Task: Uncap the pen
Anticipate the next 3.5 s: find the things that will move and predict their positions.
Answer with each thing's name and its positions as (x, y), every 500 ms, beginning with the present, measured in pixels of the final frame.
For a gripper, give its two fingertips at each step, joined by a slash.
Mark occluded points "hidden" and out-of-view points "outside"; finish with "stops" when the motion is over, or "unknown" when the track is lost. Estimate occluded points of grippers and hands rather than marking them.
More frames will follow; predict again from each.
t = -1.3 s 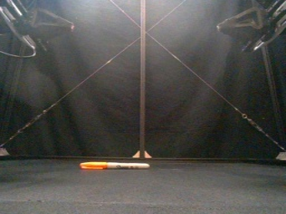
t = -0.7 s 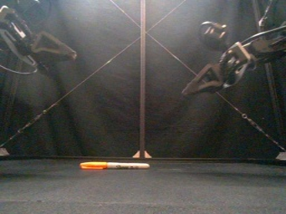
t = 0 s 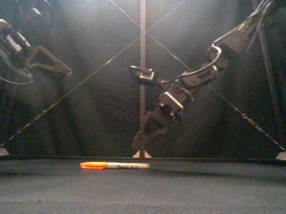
marker pen with orange cap: (114, 166) (114, 166) (114, 165) (123, 138) (132, 111) stops
robot's left gripper: (63, 68)/(63, 68) (63, 68)/(63, 68) (65, 72)/(63, 67) (85, 81)/(78, 64) (104, 97)/(99, 85) (114, 111)/(112, 102) (114, 110)/(113, 106) (100, 116)/(97, 113)
robot's right gripper: (130, 145)/(132, 145) (129, 160)/(132, 159) (131, 156)/(132, 156) (142, 112)/(142, 114) (148, 101)/(147, 104) (148, 102)/(147, 104) (149, 103)/(148, 106) (164, 110)/(164, 113)

